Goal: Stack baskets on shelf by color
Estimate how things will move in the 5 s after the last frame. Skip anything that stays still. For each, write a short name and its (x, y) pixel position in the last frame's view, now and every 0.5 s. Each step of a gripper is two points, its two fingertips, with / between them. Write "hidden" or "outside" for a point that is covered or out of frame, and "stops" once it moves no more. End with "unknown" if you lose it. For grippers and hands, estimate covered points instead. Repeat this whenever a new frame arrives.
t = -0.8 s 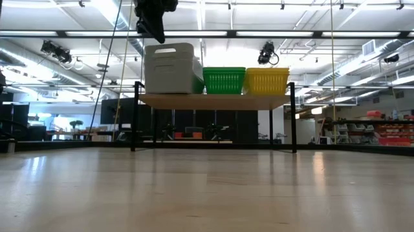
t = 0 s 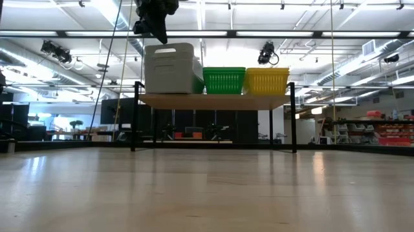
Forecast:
robot's left gripper: (166, 44)/(166, 44) (166, 42)/(166, 39) (163, 52)/(160, 47) (162, 41)/(159, 38) (164, 61)/(162, 58) (161, 65)/(161, 62) (162, 65)/(163, 62) (164, 65)/(166, 62) (164, 41)/(167, 38) outside outside

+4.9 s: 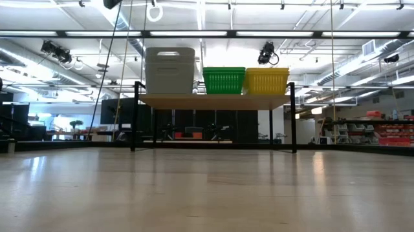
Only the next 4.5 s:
robot's left gripper: outside (120, 2)/(120, 2) (124, 39)/(124, 39) (107, 48)/(107, 48) (92, 51)/(92, 51) (90, 66)/(89, 64) (91, 66)/(89, 63) (91, 66)/(89, 63) stops
robot's right gripper: outside outside (294, 21)/(294, 21) (306, 21)/(306, 21) (313, 58)/(313, 58) (302, 86)/(302, 86) stops

